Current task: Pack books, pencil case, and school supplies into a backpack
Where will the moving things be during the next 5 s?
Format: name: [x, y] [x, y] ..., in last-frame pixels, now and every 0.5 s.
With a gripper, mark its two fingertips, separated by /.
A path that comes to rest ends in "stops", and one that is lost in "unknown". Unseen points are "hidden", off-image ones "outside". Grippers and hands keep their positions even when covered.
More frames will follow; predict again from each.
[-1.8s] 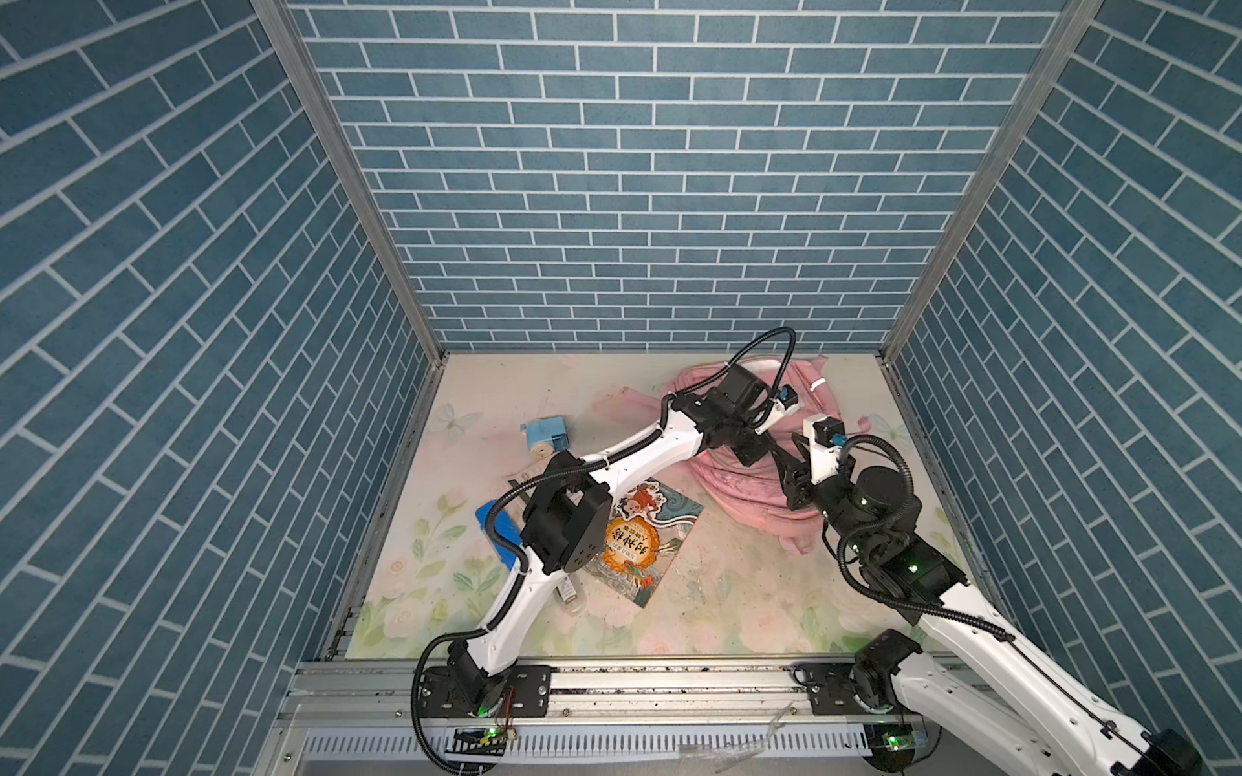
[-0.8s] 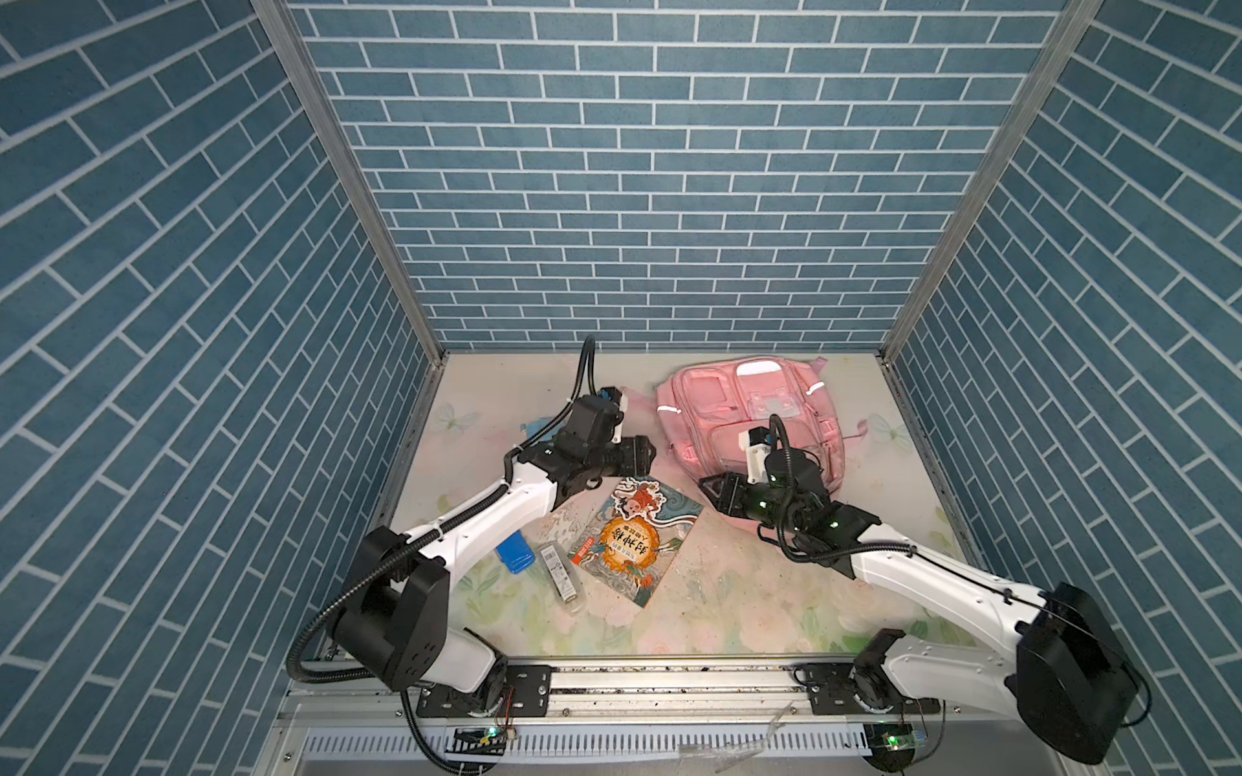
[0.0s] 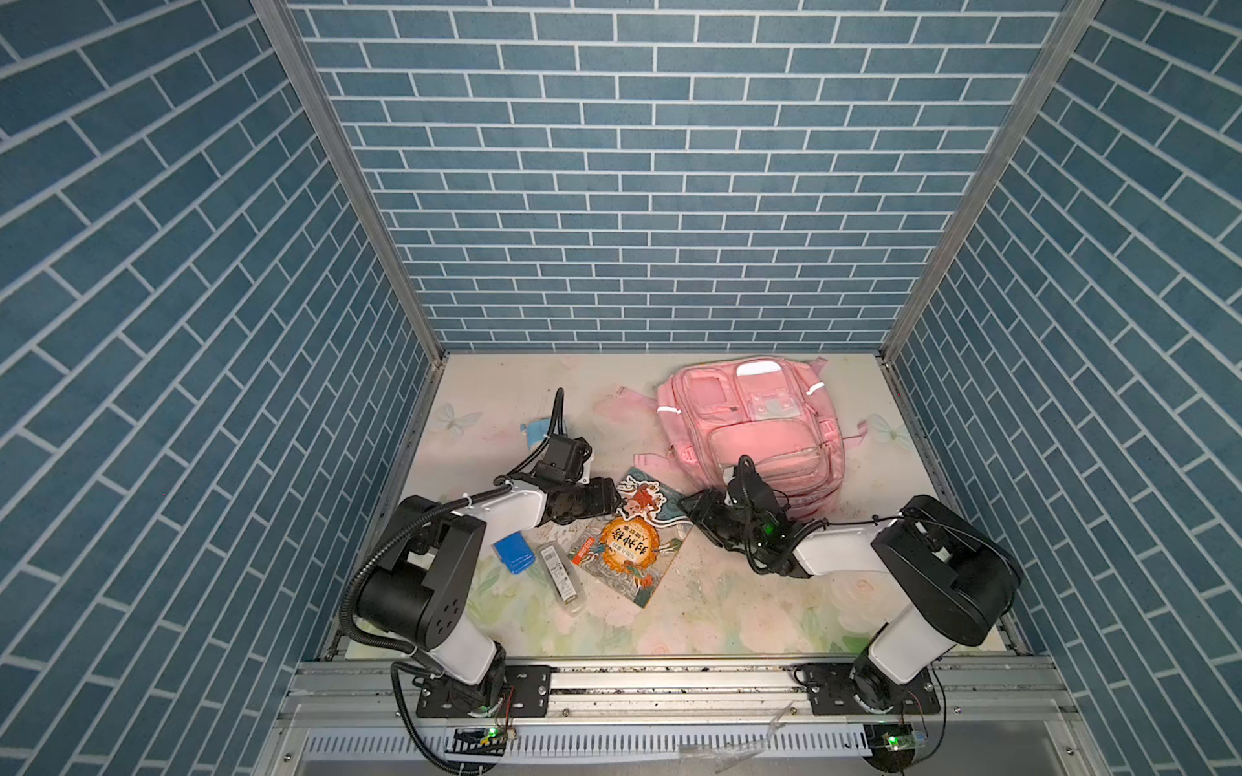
colorful illustrated book: [633, 535] [632, 534] [631, 533] [635, 523] [652, 484] [710, 421] [743, 443] [743, 441] [740, 430] [741, 380] [750, 383]
left gripper: [619, 510]/[621, 493] [619, 510]/[621, 495] [619, 510]/[621, 497] [623, 499]/[623, 492] [632, 448]/[633, 440] [670, 425]/[671, 417] [704, 427]/[704, 419] [703, 429]/[703, 421] [704, 426]/[704, 418] [699, 372]/[697, 365] [705, 373]/[703, 367]
right gripper: [679, 506]/[689, 495] [675, 507]/[685, 497] [671, 508]/[681, 499] [671, 502]/[677, 497] [683, 462]/[688, 457] [736, 404]/[739, 396] [754, 420]/[759, 414] [750, 425]/[756, 419] [749, 427]/[755, 421] [815, 427]/[825, 419] [808, 418]/[822, 411]

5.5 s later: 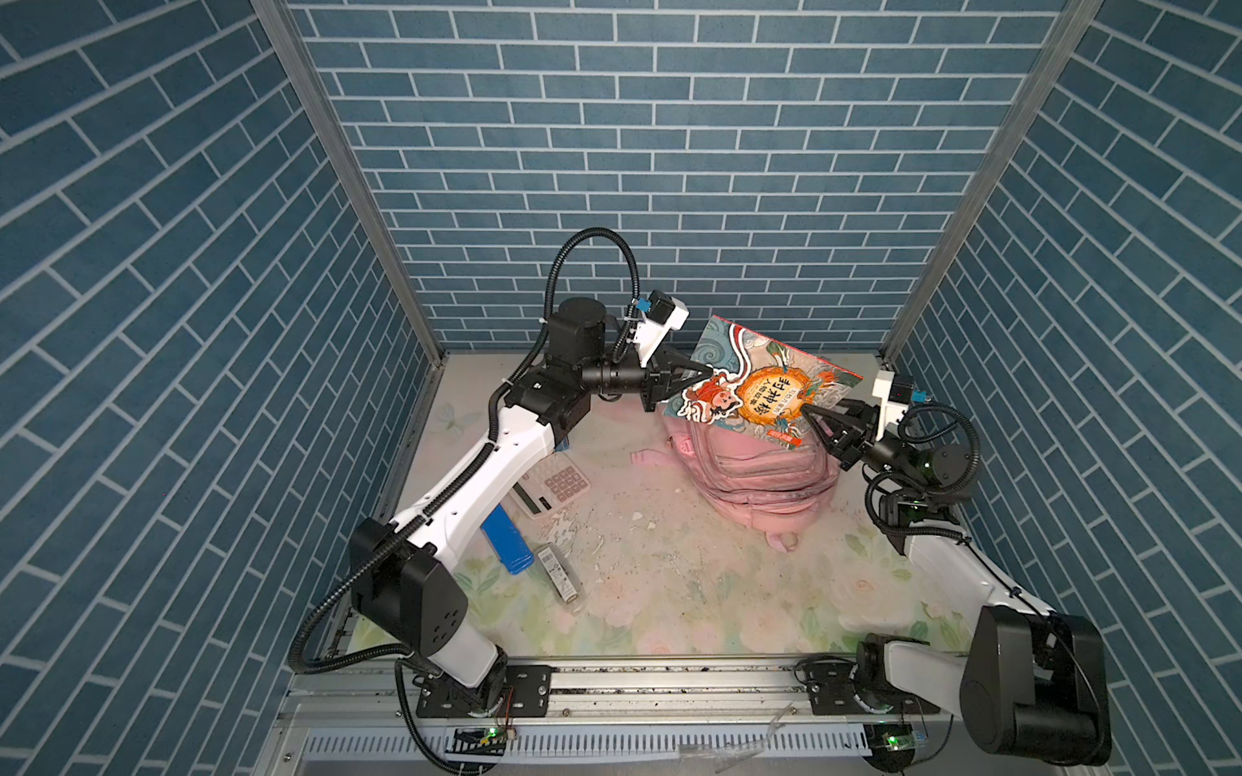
colorful illustrated book: [759, 386] [755, 390] [851, 418] [883, 442] [880, 454] [872, 444] [879, 444] [881, 462] [836, 471] [783, 459] hidden
left gripper: [712, 374]/[710, 369] [701, 363]/[699, 357] [737, 449]/[741, 440] [754, 487]/[759, 477] [772, 492]/[776, 484] [764, 448]/[768, 440] [747, 412]/[750, 405] [740, 408]/[744, 400] [742, 407]/[746, 400] stops
right gripper: [801, 409]/[819, 402] [800, 421]/[807, 417] [862, 450]/[870, 443] [883, 473]/[891, 465] [881, 483]/[889, 475] [881, 476]/[889, 470] [892, 479]/[900, 475] [892, 497]/[900, 493] [853, 498]/[860, 494] [801, 473]/[807, 469] [774, 457]/[782, 450]

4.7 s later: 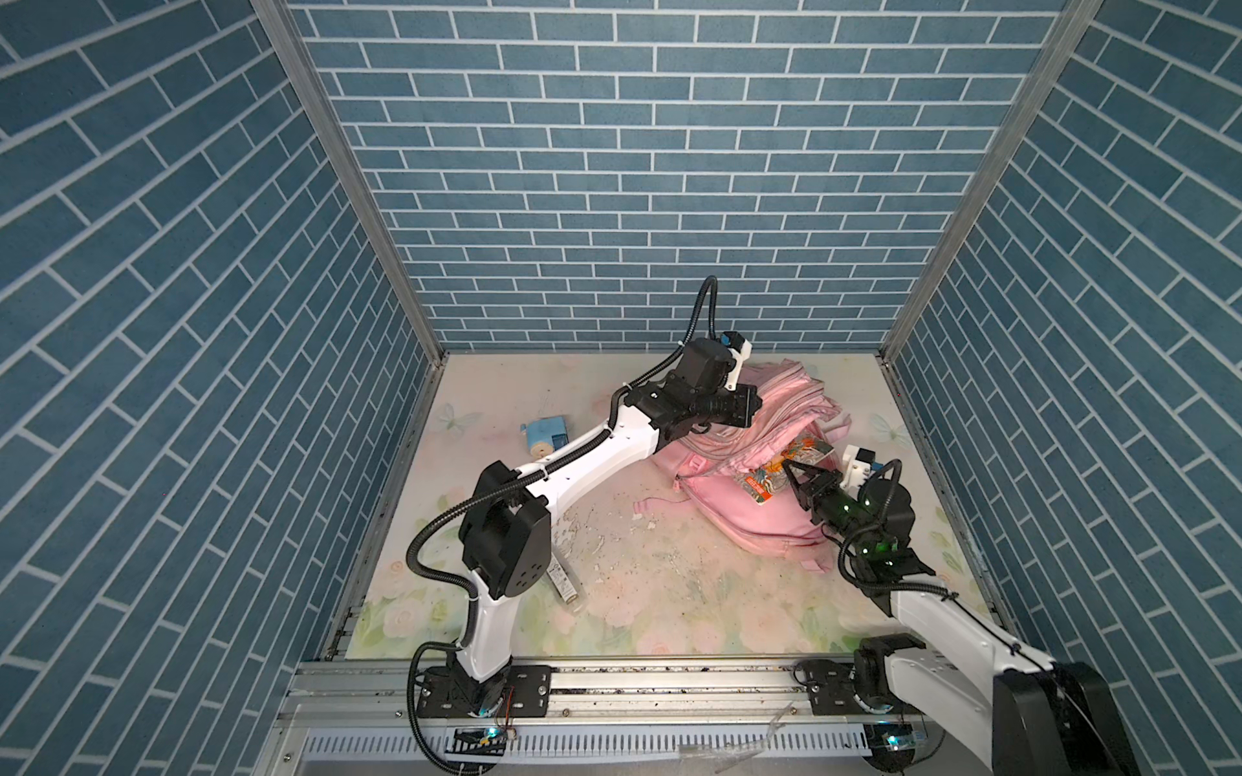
colorful illustrated book: [769, 454] hidden [722, 448] hidden hidden hidden hidden hidden hidden hidden hidden
left gripper: [755, 411]/[759, 404] [746, 412]/[750, 404] [733, 423]/[737, 416] [765, 447]/[771, 439] [763, 446]/[773, 424] [685, 492]/[692, 476] [678, 529]/[681, 516] [693, 525]/[697, 515] [714, 507]/[719, 499] [728, 494]/[734, 486] [735, 490]/[740, 482]
right gripper: [782, 464]/[790, 460] [778, 459]/[787, 452] [804, 477]/[820, 469] [827, 484]/[842, 475] [834, 496]/[848, 486] [809, 511]/[822, 501] [792, 508]/[802, 500] [783, 504]/[793, 497] [765, 507]/[783, 497] [754, 507]/[776, 497] [754, 503]/[774, 496]

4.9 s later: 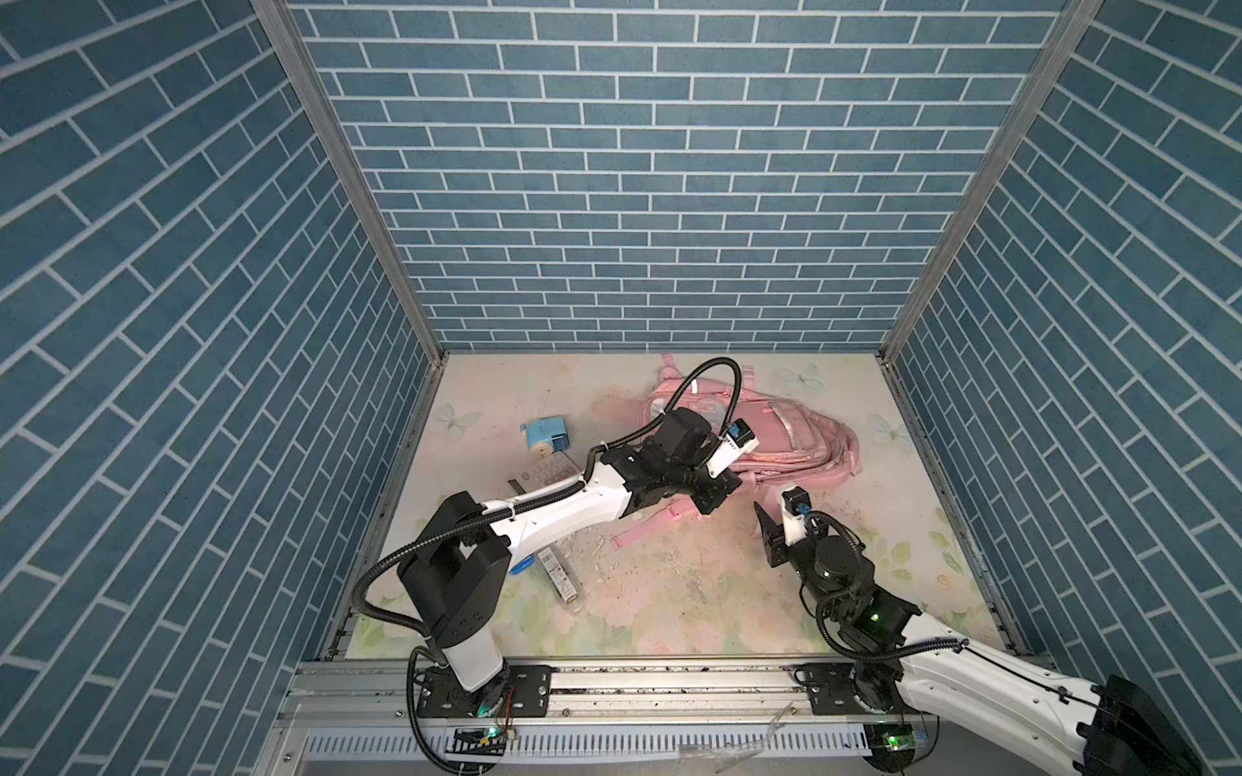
left gripper: [734, 489]/[739, 481] [738, 493]/[744, 485] [741, 495]/[747, 487] [732, 496]/[738, 488] [721, 493]/[727, 485] [709, 483]/[715, 475] [701, 473]/[706, 466] [714, 499]/[723, 483] [730, 511]/[737, 498] [728, 495]/[734, 485] [711, 496]/[715, 488]
right gripper: [753, 504]/[774, 497] [757, 500]/[773, 493] [761, 494]/[771, 490] [763, 498]/[770, 493] [762, 502]/[769, 497] [759, 502]/[767, 497] [757, 502]/[765, 497] [752, 506]/[760, 500] [749, 507]/[757, 503] [753, 510]/[761, 505] [783, 506]/[791, 501]

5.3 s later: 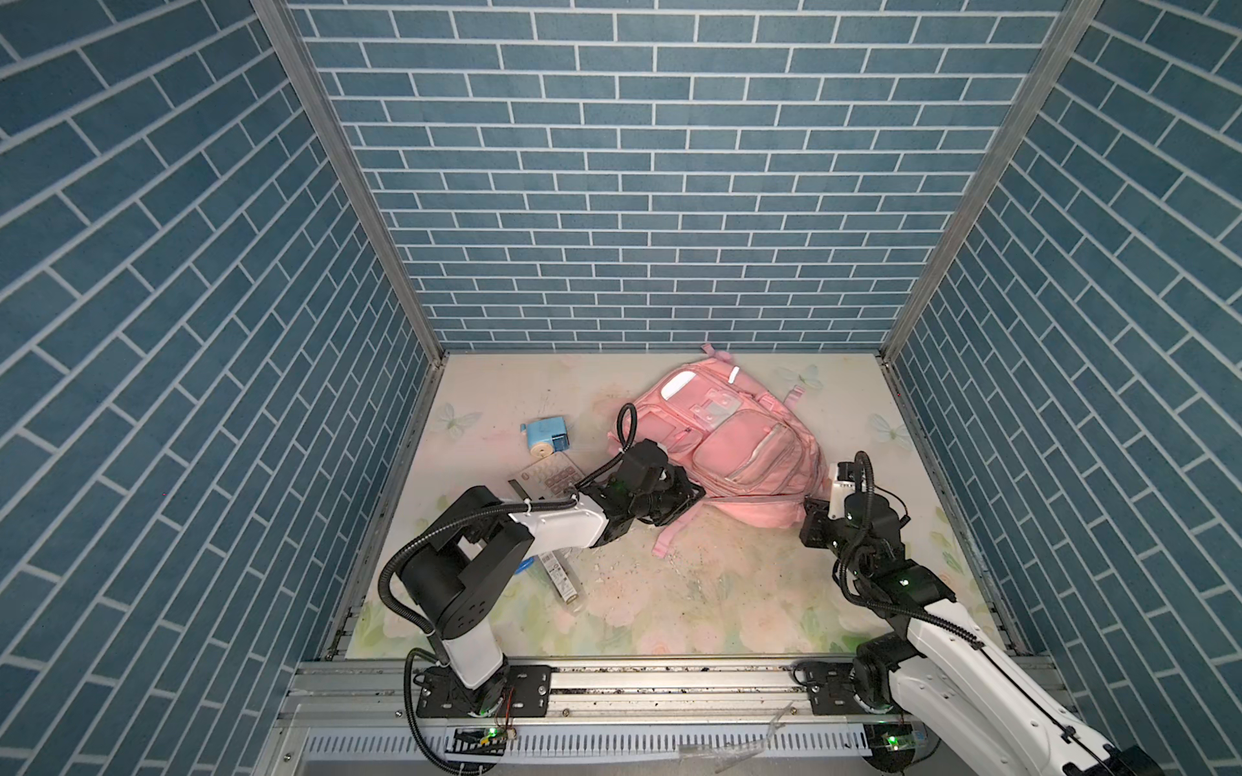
left gripper: [701, 497]/[704, 489] [692, 463]/[696, 456] [691, 452]/[697, 442] [710, 475]/[717, 462] [719, 493]/[725, 482] [704, 500]/[708, 492] [669, 480]/[673, 472] [654, 449]/[658, 441] [682, 472]/[688, 461] [718, 505]/[726, 489] [729, 509]/[736, 495]
right gripper: [801, 504]/[809, 499] [774, 507]/[782, 502] [740, 509]/[748, 504] [737, 508]/[745, 504] [736, 512]/[743, 508] [737, 512]/[745, 508] [776, 501]/[784, 497] [759, 503]/[767, 499] [752, 508]/[760, 504] stops

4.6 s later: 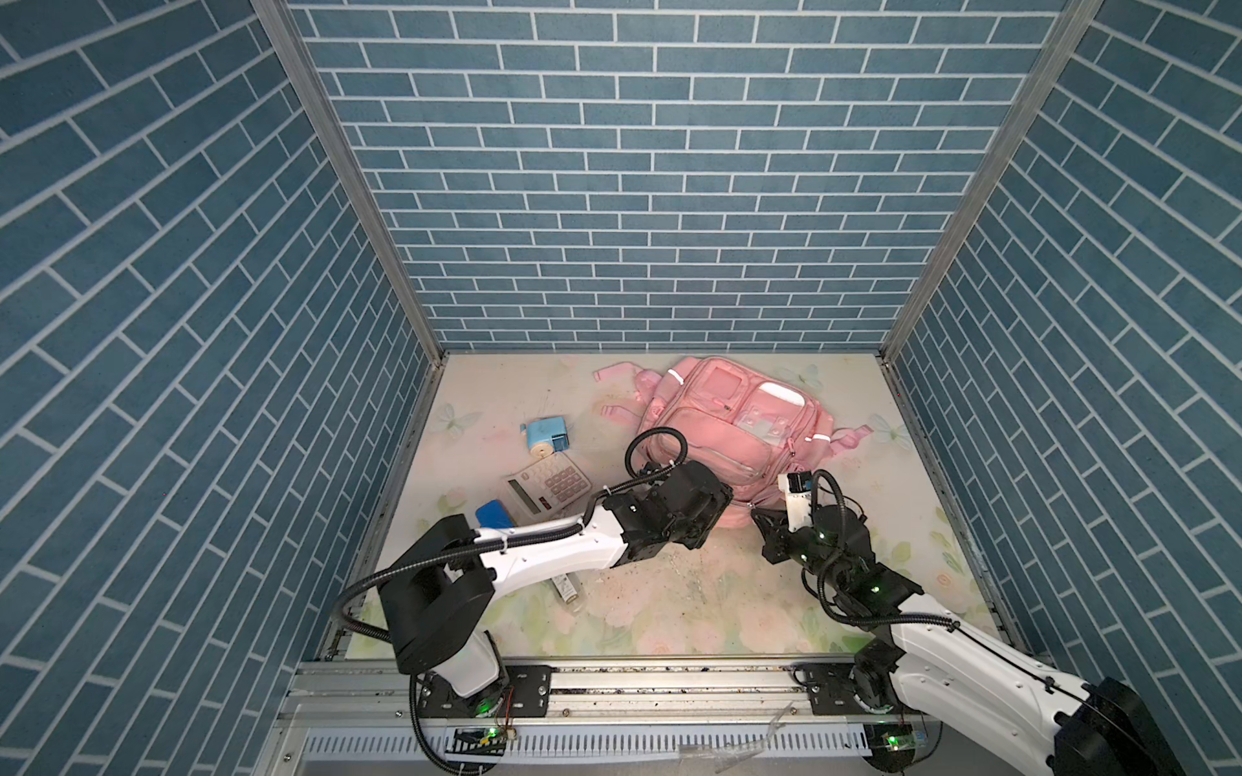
left gripper: [724, 508]/[732, 491] [730, 510]/[737, 496] [721, 512]/[726, 501] [701, 514]/[704, 504] [700, 511]/[704, 503] [707, 512]/[712, 504] [713, 511]/[723, 495] [712, 503]/[723, 484] [704, 490]/[714, 473] [710, 517]/[717, 505] [727, 531]/[731, 519]
right gripper: [751, 512]/[759, 508] [747, 516]/[755, 512] [754, 514]/[761, 510] [775, 506]/[783, 502] [793, 492]/[801, 488] [796, 481]/[803, 477] [793, 482]/[802, 477] [784, 491]/[794, 484] [769, 507]/[781, 496] [793, 500]/[804, 490] [812, 487]/[823, 479]

